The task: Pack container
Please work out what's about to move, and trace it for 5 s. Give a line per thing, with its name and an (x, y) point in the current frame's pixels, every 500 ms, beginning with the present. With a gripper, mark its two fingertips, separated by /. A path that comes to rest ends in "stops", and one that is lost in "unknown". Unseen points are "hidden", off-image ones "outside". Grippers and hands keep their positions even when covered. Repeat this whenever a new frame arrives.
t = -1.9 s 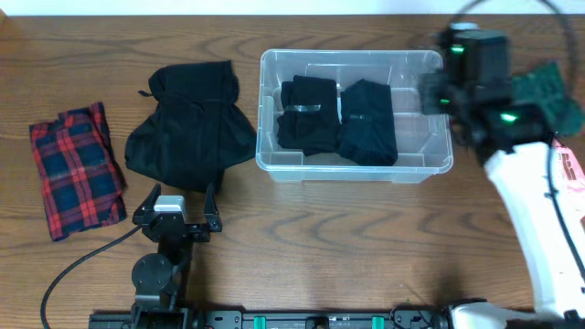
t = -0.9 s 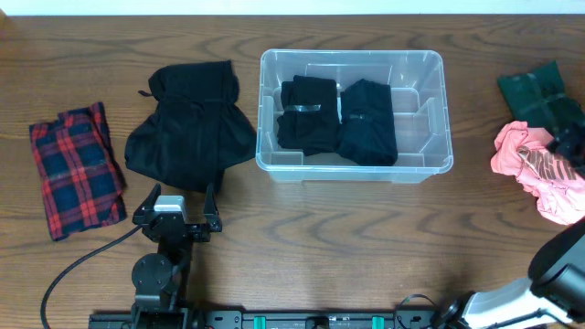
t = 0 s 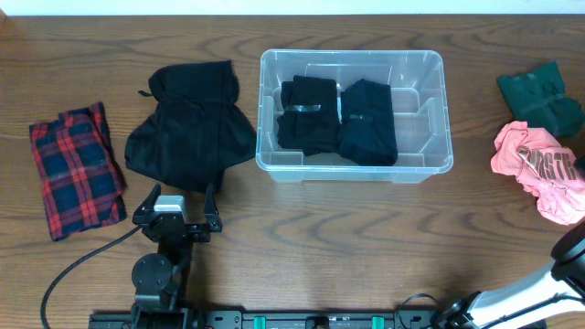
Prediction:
pink printed shirt: (541, 171) (521, 166) (500, 162) (492, 160) (492, 160) (492, 160) (492, 161) (488, 159) (481, 155) (448, 73) (376, 114)
robot's right gripper: outside (559, 188)/(559, 188) (519, 180)/(519, 180) (505, 136)/(520, 143) (464, 140)/(505, 139) (451, 162)/(491, 155) (452, 164)/(490, 157) (476, 161)/(481, 160) (470, 147)/(471, 147) (447, 68)/(449, 67) (339, 106)/(340, 104)

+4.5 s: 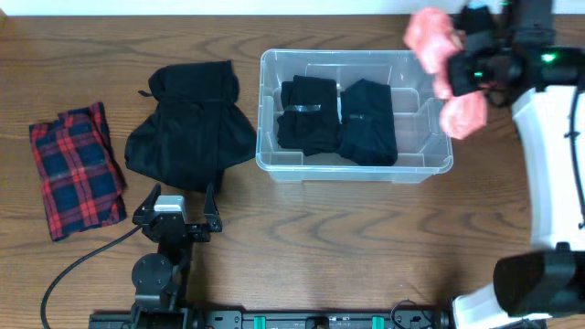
pink printed shirt: (448, 73) (376, 114) (319, 147) (319, 150) (319, 151) (319, 151) (319, 153) stops
robot's right gripper: (447, 68)/(449, 67) (339, 106)/(340, 104) (316, 141)/(316, 139) (315, 151)/(318, 138) (316, 161)/(327, 130) (318, 133)/(318, 133) (314, 162)/(315, 162) (311, 158)/(311, 158) (310, 138)/(311, 137) (313, 154)/(314, 154) (367, 76)/(373, 73)

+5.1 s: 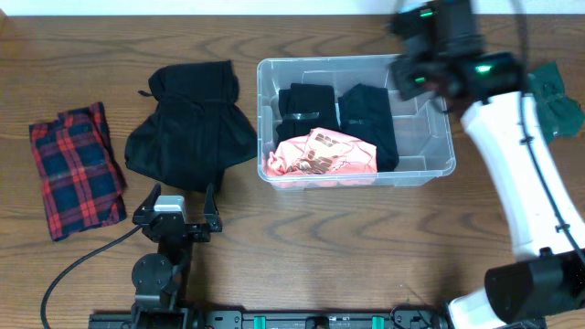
folded green garment: (540, 103) (540, 103) (540, 103) (536, 105) (517, 123) (513, 125) (513, 125) (511, 125) (509, 124) (485, 116) (457, 81)
robot's right gripper: (399, 69)/(406, 66) (517, 69)/(556, 75) (563, 74)/outside (537, 86)/(569, 103) (515, 111)/(539, 127) (530, 92)/(563, 109) (550, 111)/outside (517, 135)/(549, 148) (520, 138)/(527, 142) (503, 130)/(505, 131) (489, 75)/(492, 76)

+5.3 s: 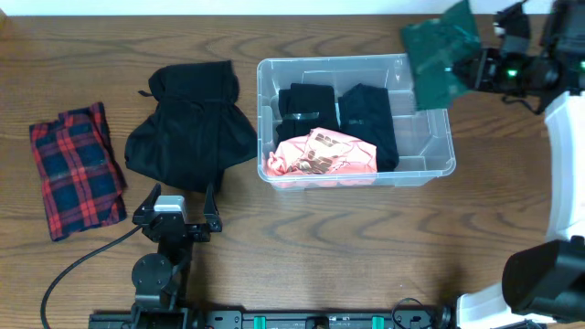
folded green garment: (441, 57) (409, 67) (394, 90) (391, 103) (395, 104) (396, 107) (397, 110) (398, 112) stops
robot's right gripper: (453, 67)/(456, 67) (421, 73)/(424, 74) (399, 100)/(402, 101) (401, 118)/(404, 119) (405, 113)/(408, 114) (395, 110)/(421, 116) (389, 109)/(428, 105) (379, 101)/(408, 92) (396, 113)/(406, 110) (390, 129)/(399, 126) (409, 93)/(409, 93)

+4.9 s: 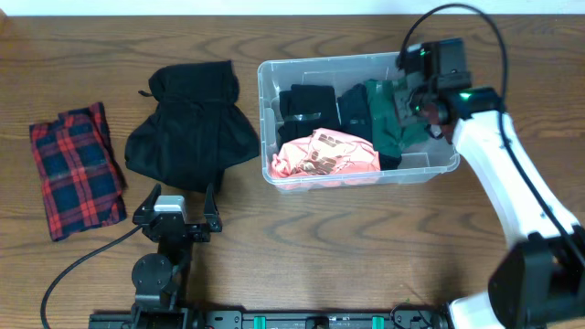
robot's right gripper: (405, 95)/(408, 94) (414, 113)/(414, 113) (413, 128)/(413, 128) (412, 135)/(412, 135) (414, 124)/(414, 124) (411, 77)/(414, 77) (395, 104)/(398, 103) (460, 81)/(476, 78) (516, 186)/outside outside outside

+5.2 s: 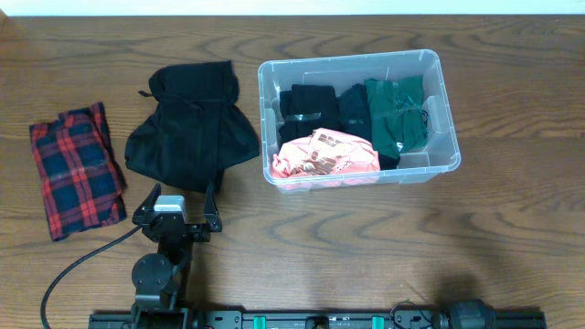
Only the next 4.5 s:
robot's left gripper: (159, 184)/(208, 185) (159, 184)/(208, 185) (159, 184)/(209, 185) (159, 184)/(209, 185) (159, 184)/(209, 185) (159, 184)/(209, 185) (159, 184)/(209, 185) (157, 185)/(207, 187) (131, 143)/(188, 152) (112, 76)/(169, 87)
robot's right gripper: (513, 327)/outside (455, 231)/(514, 217) (425, 177)/(474, 172) (412, 182)/(457, 176) (416, 186)/(466, 179) stops

